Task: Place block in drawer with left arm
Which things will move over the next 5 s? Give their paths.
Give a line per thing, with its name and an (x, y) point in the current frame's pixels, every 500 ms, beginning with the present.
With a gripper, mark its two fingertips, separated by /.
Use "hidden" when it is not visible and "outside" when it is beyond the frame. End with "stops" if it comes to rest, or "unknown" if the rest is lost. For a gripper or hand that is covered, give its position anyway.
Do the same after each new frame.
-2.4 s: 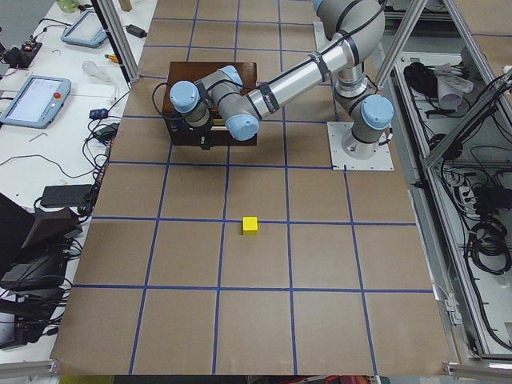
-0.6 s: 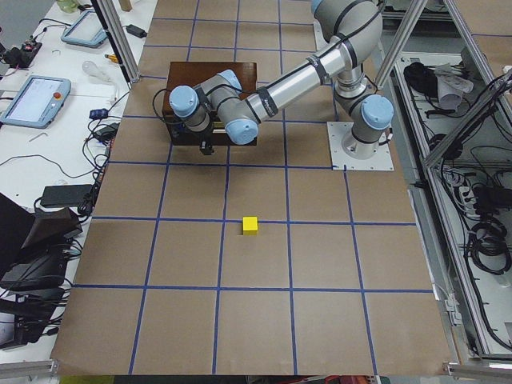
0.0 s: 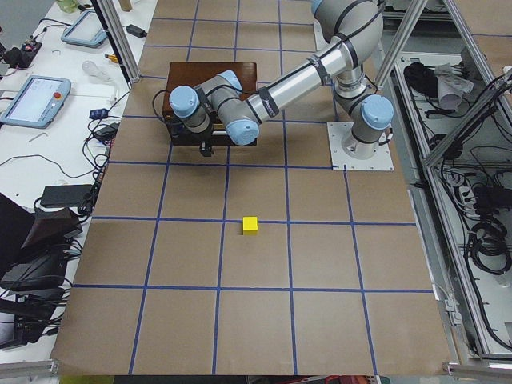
wooden drawer with white handle: (210, 122) (210, 125) (210, 127) (210, 130) (210, 133) stops
robot's left gripper: (212, 154)/(213, 134) (213, 159)/(214, 139) (214, 163)/(214, 143) (214, 167)/(214, 147) (216, 172)/(215, 151) (216, 175)/(215, 154) (216, 173)/(215, 151) (218, 168)/(218, 146) (227, 192)/(235, 169) (234, 217)/(253, 199) (243, 224)/(266, 215)

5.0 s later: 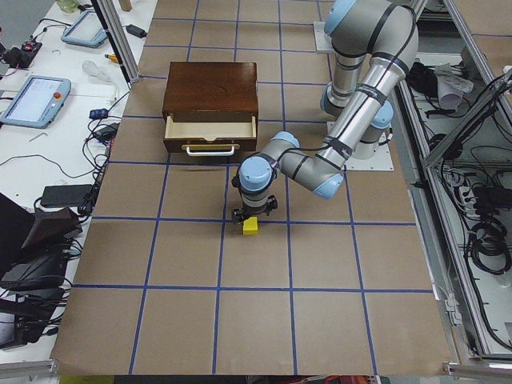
yellow block: (250, 226) (250, 226) (250, 226) (250, 226) (250, 226) (250, 226) (250, 226) (250, 227) (242, 206) (232, 182) (225, 157)
robot's left gripper: (243, 224)/(266, 215) (239, 223)/(263, 219) (238, 223)/(262, 219) (241, 226)/(265, 222) (242, 229)/(266, 226) (242, 230)/(264, 226) (245, 231)/(260, 228) (244, 231)/(258, 229) (240, 229)/(254, 228) (226, 199)/(242, 198) (214, 149)/(230, 150)

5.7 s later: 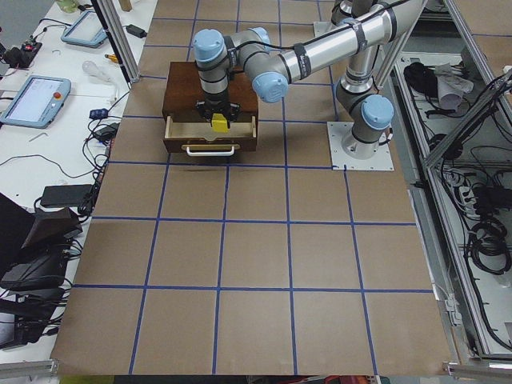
robot's left gripper: (214, 127)/(228, 128) (214, 126)/(228, 126) (211, 130)/(225, 129) (210, 129)/(224, 128) (208, 129)/(222, 129) (208, 132)/(222, 131) (204, 131)/(224, 131) (204, 115)/(225, 113) (211, 83)/(231, 77) (219, 65)/(236, 54) (226, 63)/(236, 49)

